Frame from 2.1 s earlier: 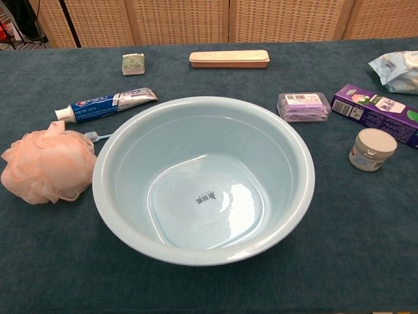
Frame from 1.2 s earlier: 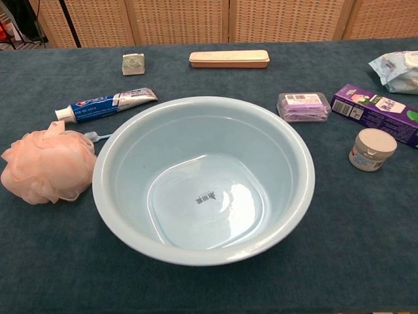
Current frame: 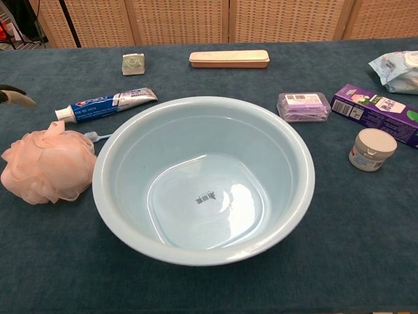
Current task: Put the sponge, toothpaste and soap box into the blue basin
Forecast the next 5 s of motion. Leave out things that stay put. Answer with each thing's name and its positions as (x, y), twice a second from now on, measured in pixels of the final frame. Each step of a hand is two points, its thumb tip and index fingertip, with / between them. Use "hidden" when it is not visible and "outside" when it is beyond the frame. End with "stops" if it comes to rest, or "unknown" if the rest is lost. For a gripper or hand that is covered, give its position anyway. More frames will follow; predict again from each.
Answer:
pink mesh bath sponge: (49, 165) (54, 166) (54, 167) (53, 150) (48, 85) (79, 22) (171, 59) (187, 125) (167, 184) stops
left robot hand: (0, 177)/(35, 105) (25, 187)/(66, 122) (33, 186)/(64, 137) (32, 165)/(53, 124) (15, 104)/(22, 69) (41, 42)/(55, 7) (134, 89)/(136, 43) (157, 127)/(167, 96) (129, 121)/(155, 49) (14, 113)/(39, 28) outside

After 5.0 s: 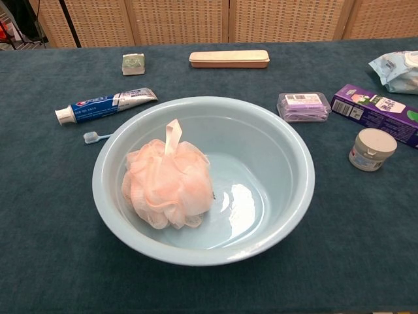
blue and white toothpaste tube: (106, 106) (106, 106) (106, 106) (106, 106) (109, 103) (108, 101) (106, 91) (104, 60) (102, 26) (128, 9) (182, 9)
left robot hand: outside (8, 95)/(20, 40) (61, 115)/(70, 77) (71, 109)/(77, 78) (80, 116)/(86, 91) (86, 117)/(88, 93) (83, 102)/(84, 82) (82, 63)/(83, 44) (83, 21)/(85, 5) (98, 0)/(101, 0) outside

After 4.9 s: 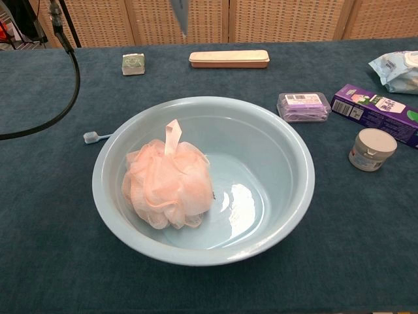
blue and white toothpaste tube: (178, 4) (199, 27) (212, 52) (205, 101) (186, 139) (185, 149) stops
left robot hand: outside (182, 5)/(193, 0) (193, 42)/(208, 0) (188, 97)/(210, 41) (161, 119)/(205, 21) (100, 95)/(132, 7) (12, 118)/(44, 33) outside outside outside outside
right robot hand: outside outside outside outside outside outside outside outside outside (400, 137)/(363, 67) (345, 128)/(306, 63)

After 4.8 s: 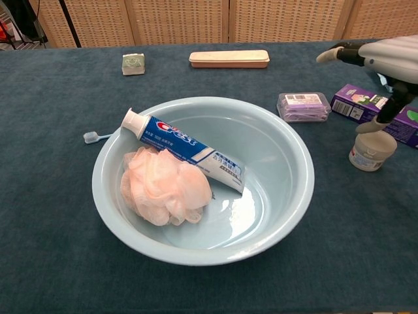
clear box with purple contents: (304, 107) (304, 107) (304, 107) (303, 107) (303, 106) (304, 107) (307, 104) (312, 97) (316, 86) (318, 64) (317, 32)
left robot hand: outside outside (1, 118)/(0, 43) (4, 119)/(0, 43) (6, 119)/(0, 43) (6, 116)/(0, 41) (6, 115)/(0, 41) stops
right robot hand: (358, 130)/(318, 60) (326, 125)/(289, 67) (312, 120)/(277, 72) (313, 116)/(283, 78) (319, 114)/(296, 86) (325, 118)/(306, 92) (329, 116)/(311, 88) (335, 105)/(316, 77) (340, 93)/(321, 64) (346, 71)/(323, 37) (349, 39)/(323, 6)

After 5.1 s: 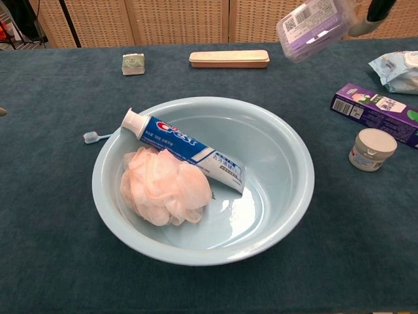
clear box with purple contents: (317, 25) (317, 35) (316, 52) (305, 79) (281, 107) (265, 132) (243, 190) (234, 214) stops
left robot hand: (6, 113)/(0, 38) (11, 115)/(0, 40) (14, 118)/(0, 41) (15, 119)/(0, 42) (15, 120)/(0, 43) (14, 119)/(0, 43) (13, 119)/(0, 43) (15, 121)/(0, 44) (18, 125)/(0, 47) (5, 109)/(0, 41) outside
right robot hand: (349, 33)/(323, 0) (353, 45)/(323, 1) (354, 65)/(323, 13) (344, 97)/(312, 41) (319, 125)/(283, 70) (303, 147)/(264, 93) (306, 145)/(260, 81) (353, 114)/(311, 47) outside outside outside

